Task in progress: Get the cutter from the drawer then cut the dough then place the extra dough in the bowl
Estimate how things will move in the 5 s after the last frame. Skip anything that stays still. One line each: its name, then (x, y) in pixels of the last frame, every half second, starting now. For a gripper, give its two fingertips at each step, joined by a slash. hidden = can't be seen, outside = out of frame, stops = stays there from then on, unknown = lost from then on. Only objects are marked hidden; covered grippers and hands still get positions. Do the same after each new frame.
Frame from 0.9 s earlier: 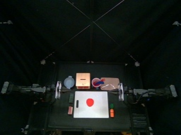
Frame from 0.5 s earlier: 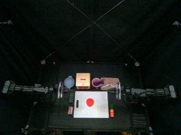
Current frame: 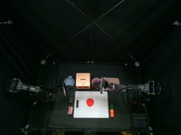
wooden drawer with red front: (83, 83) (83, 83) (83, 83) (83, 83) (83, 83) (83, 83) (83, 83) (83, 83) (83, 83) (83, 86) (83, 88)
left gripper: (75, 90)/(75, 91) (78, 90)/(78, 91) (81, 90)/(81, 90) (82, 89)/(82, 90) (83, 89)/(83, 90) (83, 88)/(85, 90) (83, 88)/(84, 90) (83, 89)/(84, 90) (83, 89)/(84, 90) (84, 92)/(84, 93) (84, 95)/(84, 96)
right gripper: (93, 83)/(93, 84) (80, 80)/(80, 81) (79, 80)/(79, 81) stops

